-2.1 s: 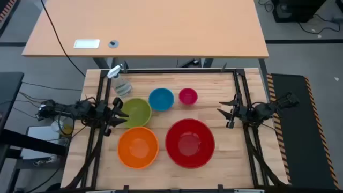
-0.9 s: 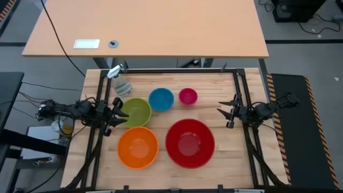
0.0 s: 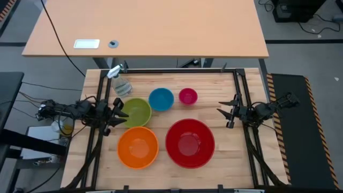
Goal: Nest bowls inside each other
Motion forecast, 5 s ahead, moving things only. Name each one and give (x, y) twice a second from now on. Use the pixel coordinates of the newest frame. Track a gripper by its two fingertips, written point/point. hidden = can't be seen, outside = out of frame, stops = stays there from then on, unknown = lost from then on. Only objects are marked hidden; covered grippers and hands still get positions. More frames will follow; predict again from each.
orange bowl: (138, 147) (138, 147) (138, 147) (138, 147) (138, 147) (138, 147) (139, 147) (144, 150) (144, 147) (159, 142) (185, 139)
robot's left gripper: (128, 116)/(126, 120) (126, 114)/(124, 118) (130, 107)/(129, 111) (136, 109)/(135, 116) (133, 108)/(132, 115) stops
robot's right gripper: (217, 109)/(219, 103) (223, 103)/(225, 97) (220, 94)/(222, 88) (182, 91)/(185, 85) (155, 118)/(157, 112) (152, 133)/(153, 127) (151, 135)/(152, 130) (149, 131)/(149, 131) (147, 127)/(147, 126) (161, 120)/(161, 119) (188, 117)/(188, 117)

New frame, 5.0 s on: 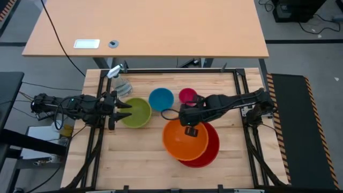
orange bowl: (185, 139) (191, 142) stops
green bowl: (136, 113) (136, 113) (136, 113) (136, 113) (136, 113) (136, 112) (137, 111) (139, 109) (152, 108) (175, 120) (189, 139)
robot's right gripper: (188, 117)/(188, 117) (194, 123)/(194, 122) (194, 129)/(196, 124) (183, 115)/(187, 107) (160, 114)/(162, 106) (147, 126)/(144, 119) (145, 123)/(144, 120) (143, 125)/(143, 125) (157, 120)/(156, 119) (180, 136)/(180, 136) (190, 156)/(190, 155)

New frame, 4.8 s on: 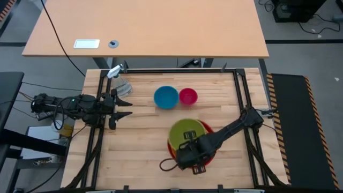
blue bowl: (166, 98) (166, 98) (166, 98) (166, 98) (166, 98) (166, 98) (166, 99) (166, 100) (166, 100) (168, 104) (178, 119)
robot's right gripper: (189, 153)/(189, 152) (191, 159)/(191, 156) (189, 152)/(189, 145) (177, 126)/(177, 120) (169, 102)/(170, 97) (173, 90)/(175, 86) (173, 92)/(174, 90) (171, 90)/(172, 88) (174, 94)/(176, 91) (168, 92)/(168, 91) (165, 96)/(165, 96)

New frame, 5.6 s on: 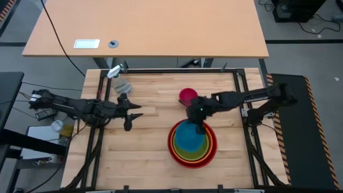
small pink bowl: (188, 96) (188, 96) (188, 96) (188, 96) (188, 96) (188, 96) (188, 96) (190, 96) (191, 96) (191, 100) (191, 121)
robot's right gripper: (186, 123)/(186, 122) (187, 131)/(187, 127) (189, 122)/(188, 115) (189, 123)/(189, 117) (187, 125)/(187, 118) (185, 122)/(184, 115) (190, 100)/(192, 96) (194, 91)/(198, 88) (195, 97)/(198, 94) (197, 89)/(197, 89) (186, 112)/(185, 112)

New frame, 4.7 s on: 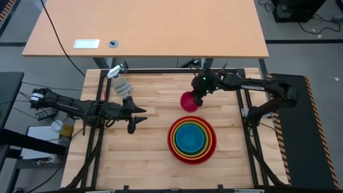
small pink bowl: (190, 102) (191, 133) (189, 140) stops
robot's left gripper: (146, 111)/(147, 118) (146, 111)/(147, 118) (146, 111)/(147, 118) (147, 111)/(148, 118) (140, 108)/(141, 115) (130, 103)/(131, 110) (132, 109)/(131, 116) (133, 115)/(132, 122) stops
robot's right gripper: (190, 94)/(190, 94) (184, 125)/(184, 124) (185, 134)/(185, 131) (187, 124)/(187, 117) (198, 109)/(199, 102) (210, 101)/(210, 95) (212, 101)/(213, 95) (214, 94)/(215, 89) stops

